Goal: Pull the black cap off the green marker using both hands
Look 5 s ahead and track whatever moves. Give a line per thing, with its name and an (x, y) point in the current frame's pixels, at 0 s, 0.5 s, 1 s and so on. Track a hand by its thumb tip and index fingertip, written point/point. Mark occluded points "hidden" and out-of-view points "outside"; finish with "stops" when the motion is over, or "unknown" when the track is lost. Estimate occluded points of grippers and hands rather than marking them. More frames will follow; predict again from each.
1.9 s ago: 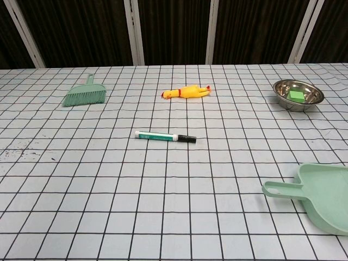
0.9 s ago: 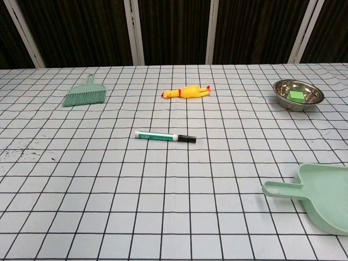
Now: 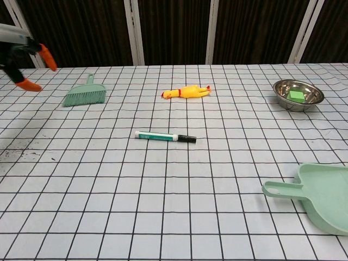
green and white marker: (160, 136) (160, 136) (160, 136) (160, 136) (160, 136) (160, 138) (161, 138) (169, 130) (172, 92) (188, 85) (200, 90)
black marker cap: (187, 139) (187, 139) (187, 139) (187, 139) (187, 139) (187, 138) (188, 140) (197, 131) (204, 91) (221, 84) (233, 89)
left robot hand: (40, 89)/(55, 70) (111, 113)/(121, 95) (136, 129)/(142, 114) (146, 135)/(150, 122) (152, 141)/(156, 129) (155, 144)/(157, 133) (156, 144)/(158, 134) (164, 135)/(166, 127) (166, 98)/(168, 89) (181, 91)/(182, 82) (194, 95)/(194, 85)
right robot hand: outside outside outside outside outside outside outside outside outside (276, 82)/(266, 44) (234, 88)/(229, 58)

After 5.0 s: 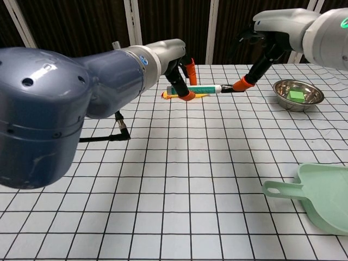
green and white marker: (200, 90) (202, 91) (202, 91) (202, 92) (204, 94) (205, 93) (196, 91) (169, 93) (141, 117) (127, 155) (118, 165)
black marker cap: (233, 89) (235, 90) (235, 90) (235, 91) (237, 92) (238, 91) (243, 91) (244, 107) (238, 133) (232, 148) (233, 148)
left robot hand: (194, 95)/(194, 85) (195, 97)/(195, 87) (196, 97)/(196, 87) (196, 98)/(196, 88) (197, 99)/(198, 89) (199, 99)/(199, 88) (191, 97)/(191, 87) (162, 97)/(164, 88) (131, 96)/(138, 83) (81, 76)/(95, 54) (18, 51)/(39, 28)
right robot hand: (234, 88)/(229, 58) (237, 94)/(234, 72) (240, 96)/(237, 80) (239, 96)/(238, 84) (238, 95)/(239, 87) (239, 96)/(240, 87) (244, 96)/(247, 88) (249, 105)/(248, 94) (252, 111)/(247, 83) (282, 100)/(277, 48) (325, 86)/(321, 30)

